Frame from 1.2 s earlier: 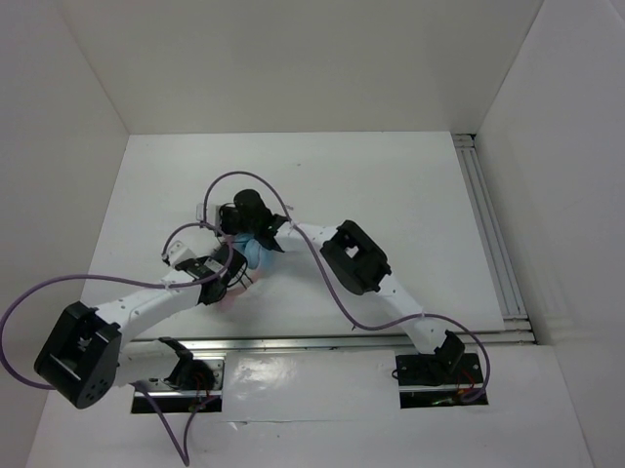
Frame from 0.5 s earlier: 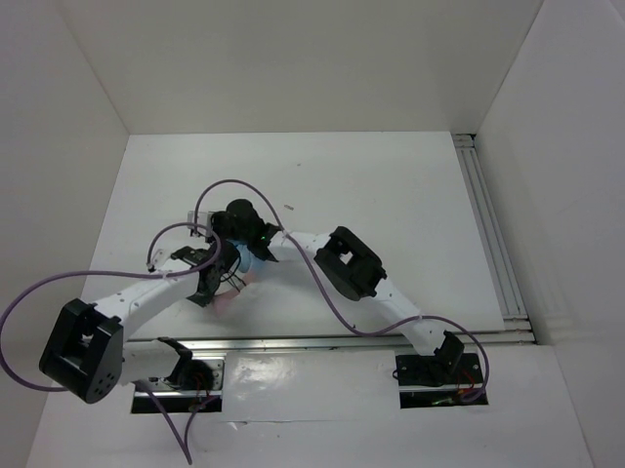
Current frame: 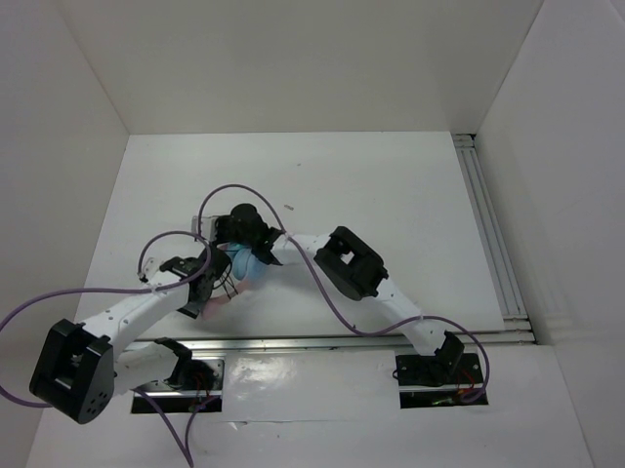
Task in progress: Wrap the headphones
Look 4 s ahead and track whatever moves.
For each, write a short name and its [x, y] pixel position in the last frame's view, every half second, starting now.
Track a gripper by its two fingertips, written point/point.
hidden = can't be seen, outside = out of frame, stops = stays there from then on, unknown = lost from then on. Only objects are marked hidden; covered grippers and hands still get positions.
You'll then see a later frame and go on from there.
robot's left gripper: [189, 310]/[197, 293] [182, 327]/[198, 296] [181, 323]/[198, 292] [179, 310]/[196, 277] [177, 307]/[196, 275] [176, 303]/[197, 272] [172, 261]/[198, 232] [143, 235]/[182, 218] [155, 274]/[191, 269]
robot's right gripper: [207, 222]/[207, 220] [213, 222]/[213, 220] [216, 224]/[217, 221] [216, 221]/[218, 208] [238, 210]/[244, 184] [252, 196]/[261, 171] [299, 132]/[324, 112] [361, 172]/[405, 162] [440, 251]/[470, 242]

